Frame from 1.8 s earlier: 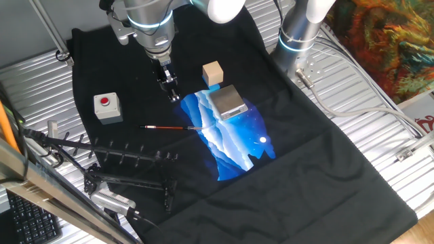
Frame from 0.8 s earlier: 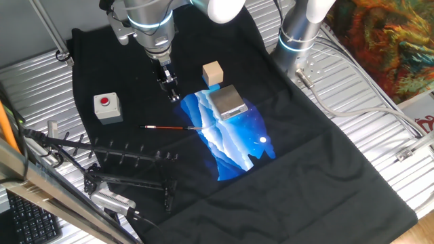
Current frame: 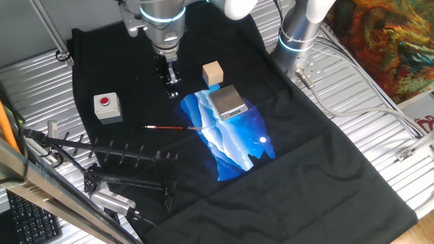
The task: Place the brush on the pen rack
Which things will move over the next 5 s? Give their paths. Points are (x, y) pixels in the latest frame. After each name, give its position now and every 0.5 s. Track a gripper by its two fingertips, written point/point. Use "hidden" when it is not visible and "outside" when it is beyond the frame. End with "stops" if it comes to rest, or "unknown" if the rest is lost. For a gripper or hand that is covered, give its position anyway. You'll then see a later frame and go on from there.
gripper: (171, 97)/(165, 82) (168, 94)/(166, 89) (167, 91)/(167, 91) (168, 91)/(168, 91) (166, 93)/(166, 93) (165, 100)/(165, 100) (164, 106)/(164, 106) (161, 111)/(161, 111) (157, 116)/(157, 116) (156, 120)/(156, 120) (156, 123)/(156, 123)

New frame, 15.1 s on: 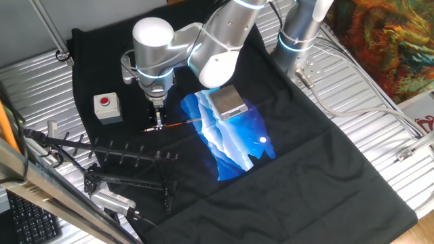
red-handled calligraphy brush: (171, 125) (171, 125) (171, 125) (171, 125) (170, 123) (169, 119) (167, 120) (165, 124) (167, 119) (169, 114) (170, 111)
gripper: (157, 130)/(157, 129) (158, 130)/(157, 129) (158, 131)/(157, 129) (159, 130)/(159, 128) (157, 128)/(157, 127) (155, 125)/(155, 123) (152, 128)/(152, 127) (150, 134)/(149, 132) (152, 130)/(151, 129) (156, 126)/(155, 125) (159, 120)/(158, 120)

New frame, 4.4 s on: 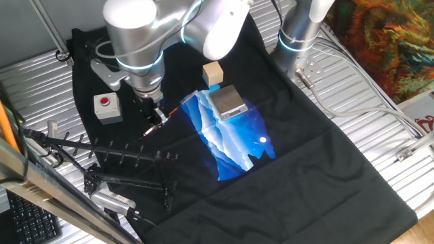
red-handled calligraphy brush: (169, 115) (170, 112) (171, 109) (171, 106) (171, 106) (170, 106) (169, 107) (169, 107) stops
gripper: (156, 127)/(155, 126) (159, 121)/(158, 120) (160, 119)/(158, 119) (160, 119)/(159, 118) (162, 117)/(160, 117) (161, 118)/(159, 118) stops

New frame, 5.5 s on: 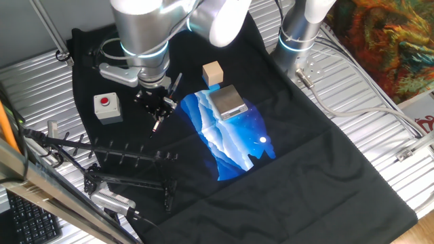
red-handled calligraphy brush: (166, 106) (163, 106) (160, 98) (160, 89) (160, 83) (159, 83) (160, 82) (160, 83) (161, 83) (161, 81) (161, 78)
gripper: (160, 120)/(158, 119) (156, 121)/(154, 120) (154, 111)/(152, 111) (153, 103)/(151, 102) (154, 95)/(152, 95) (151, 97)/(149, 97) (153, 97)/(151, 97) (152, 98)/(150, 97) (152, 98)/(150, 97) (151, 96)/(150, 95) (153, 94)/(151, 93)

